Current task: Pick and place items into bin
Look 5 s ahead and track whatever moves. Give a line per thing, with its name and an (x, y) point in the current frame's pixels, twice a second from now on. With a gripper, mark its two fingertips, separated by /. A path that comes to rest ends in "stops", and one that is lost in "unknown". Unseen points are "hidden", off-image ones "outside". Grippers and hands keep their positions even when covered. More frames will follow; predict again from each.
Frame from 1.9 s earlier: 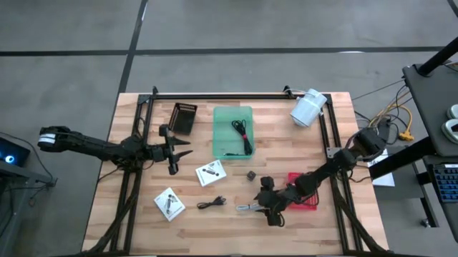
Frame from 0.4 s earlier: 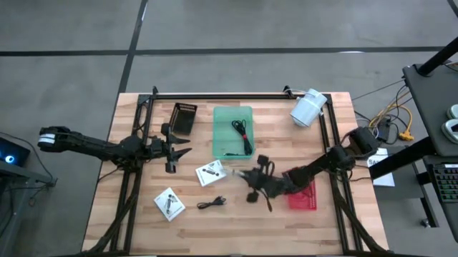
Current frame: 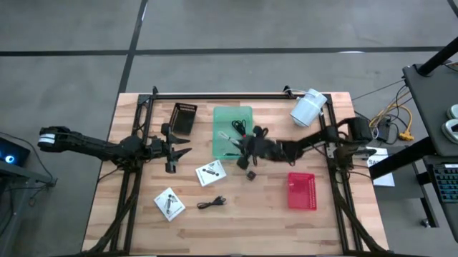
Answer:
robot's left gripper: (191, 141)/(191, 147) (190, 140)/(191, 146) (190, 139)/(191, 146) (190, 139)/(192, 146) (191, 140)/(192, 146) (191, 140)/(192, 146) (192, 140)/(193, 146) (185, 139)/(186, 143) (179, 141)/(179, 142) stops
robot's right gripper: (234, 143)/(234, 142) (232, 135)/(232, 134) (229, 136)/(230, 131) (228, 141)/(229, 135) (219, 160)/(218, 153) (216, 159)/(216, 154) (216, 156)/(216, 152) (217, 155)/(217, 152) (217, 156)/(217, 152) (217, 156)/(217, 152) (216, 176)/(215, 173)

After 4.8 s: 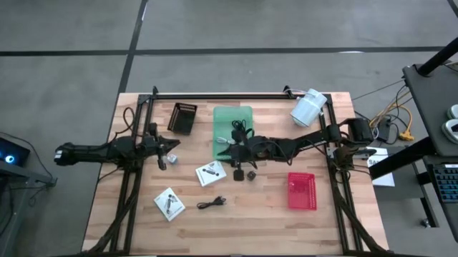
robot's right gripper: (216, 160)/(216, 156) (219, 191)/(218, 188) (227, 205)/(224, 197) (217, 212)/(213, 202) (213, 210)/(210, 200) (212, 209)/(208, 199) (212, 209)/(208, 199) (211, 211)/(207, 201) (214, 209)/(210, 199) (219, 207)/(215, 198) (219, 206)/(217, 200)

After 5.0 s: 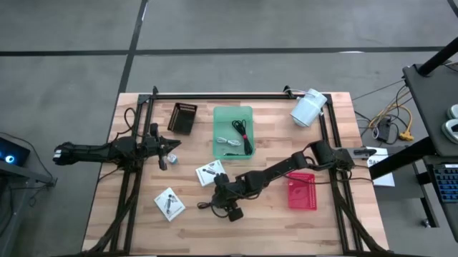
black coiled cable: (212, 203) (207, 203) (203, 198) (210, 171) (220, 152) hidden hidden hidden hidden hidden hidden
robot's right gripper: (219, 206)/(217, 200) (214, 204)/(214, 202) (210, 200)/(209, 198) (215, 174)/(215, 172) (229, 148)/(229, 145) (236, 135)/(237, 133) (239, 121)/(240, 118) (237, 120)/(237, 117) (236, 119)/(236, 114) (235, 118)/(236, 112) (236, 146)/(234, 141)

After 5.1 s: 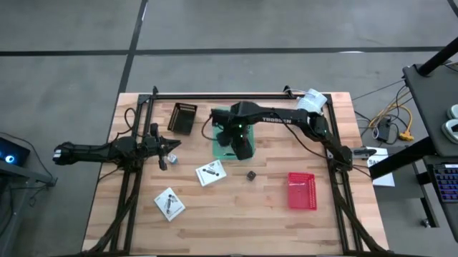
robot's right gripper: (236, 152)/(233, 147) (242, 172)/(239, 168) (237, 177)/(234, 172) (244, 193)/(241, 188) (211, 200)/(209, 194) (234, 171)/(233, 168) (247, 170)/(245, 164) (252, 184)/(245, 174) (252, 184)/(246, 175) (252, 177)/(246, 169) (254, 179)/(248, 172)

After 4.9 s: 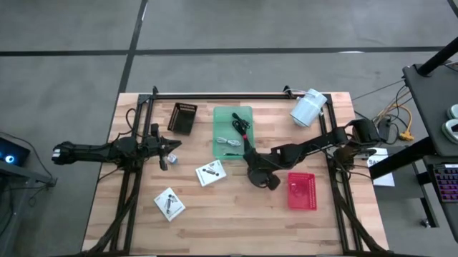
robot's right gripper: (254, 178)/(248, 170) (255, 180)/(249, 173) (256, 185)/(251, 177) (256, 184)/(252, 178) (256, 183)/(252, 177) (257, 180)/(254, 172) (271, 178)/(270, 170) (286, 183)/(287, 175) (295, 183)/(298, 176) (296, 183)/(301, 175) (288, 185)/(293, 176)

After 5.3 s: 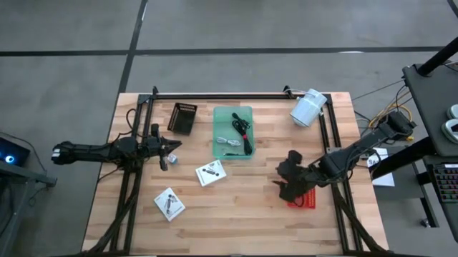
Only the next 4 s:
robot's left gripper: (181, 144)/(182, 144) (181, 144)/(182, 144) (181, 144)/(182, 144) (181, 144)/(182, 144) (181, 144)/(182, 144) (181, 143)/(182, 144) (183, 140)/(184, 144) (195, 139)/(197, 147) (210, 144)/(213, 152)
robot's right gripper: (273, 181)/(276, 170) (248, 182)/(249, 171) (248, 167)/(247, 159) (271, 153)/(271, 146) (271, 147)/(272, 140) stops

